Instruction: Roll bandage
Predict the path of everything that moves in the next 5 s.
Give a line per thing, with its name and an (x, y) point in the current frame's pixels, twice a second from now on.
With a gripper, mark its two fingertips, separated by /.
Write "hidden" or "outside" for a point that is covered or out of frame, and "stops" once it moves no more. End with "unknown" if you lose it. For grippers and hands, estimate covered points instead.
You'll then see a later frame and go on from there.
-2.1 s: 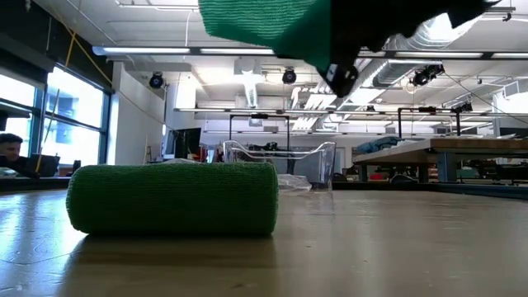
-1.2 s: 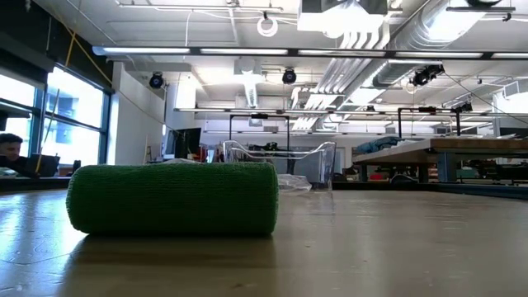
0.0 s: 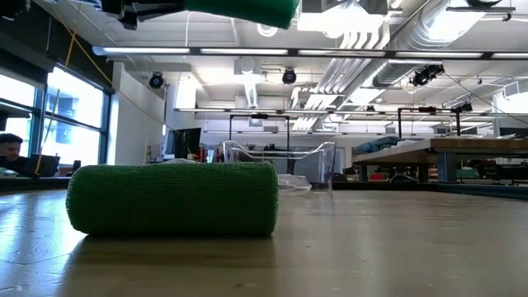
teal green bandage: (241, 5) hidden hidden hidden hidden (307, 3) hidden hidden hidden (254, 5) (268, 11)
robot's left gripper: outside (237, 15)/(237, 15) outside outside outside outside outside outside outside outside (235, 10)/(235, 10)

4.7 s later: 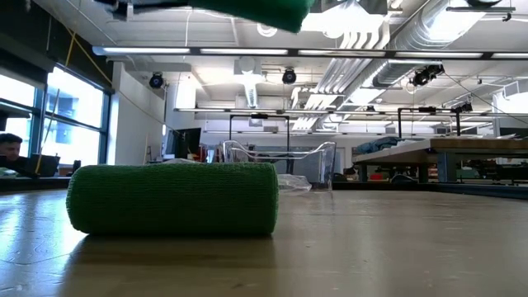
teal green bandage: (254, 5) (277, 14) (323, 8) hidden (361, 7) hidden hidden (437, 10) hidden hidden hidden
robot's left gripper: outside (240, 16)/(240, 16) (289, 5)/(289, 5) outside outside outside outside outside outside outside outside
robot's right gripper: outside outside outside outside (337, 54)/(337, 54) (424, 16)/(424, 16) outside (372, 84)/(373, 111) outside outside outside

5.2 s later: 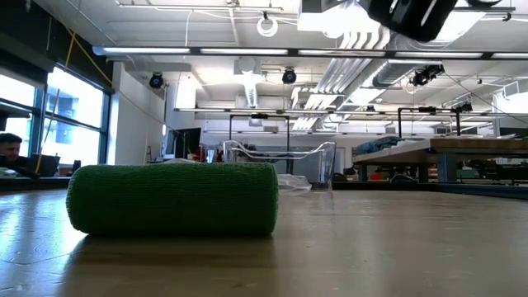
teal green bandage: hidden (450, 87) (394, 137) (404, 144) (368, 150) (332, 155) (322, 125) (329, 71) (344, 20) hidden hidden
robot's left gripper: outside outside outside outside (300, 86)/(300, 86) (300, 85)/(300, 85) (291, 81)/(291, 81) (290, 71)/(290, 71) (292, 28)/(292, 28) outside outside
robot's right gripper: outside outside (526, 21)/(480, 88) outside (436, 175)/(392, 178) (370, 269)/(359, 259) (493, 179)/(492, 179) outside outside outside outside

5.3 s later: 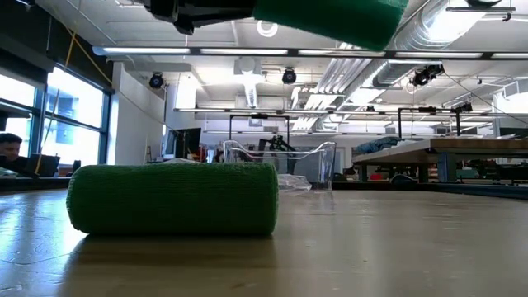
teal green bandage: (332, 13) hidden hidden (336, 23) (378, 50) (382, 88) (385, 125) (374, 153) (353, 175) (381, 122) (409, 69)
robot's left gripper: (290, 3)/(290, 3) outside outside outside outside outside (392, 23)/(392, 23) (357, 132)/(357, 132) (342, 148)/(342, 148) (329, 142)/(329, 142) (330, 121)/(330, 121)
robot's right gripper: outside outside outside (306, 100)/(306, 100) (390, 65)/(371, 83) outside outside (446, 130)/(417, 127) (367, 229)/(357, 217) (424, 249)/(422, 248) outside

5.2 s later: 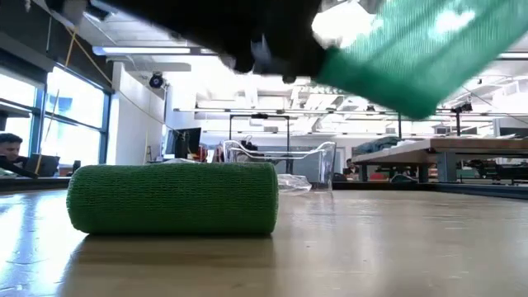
robot's left gripper: (341, 72)/(341, 72) (351, 42)/(351, 42) outside outside outside outside outside outside outside outside outside
robot's right gripper: outside outside outside (379, 49)/(379, 49) outside outside outside outside outside outside outside

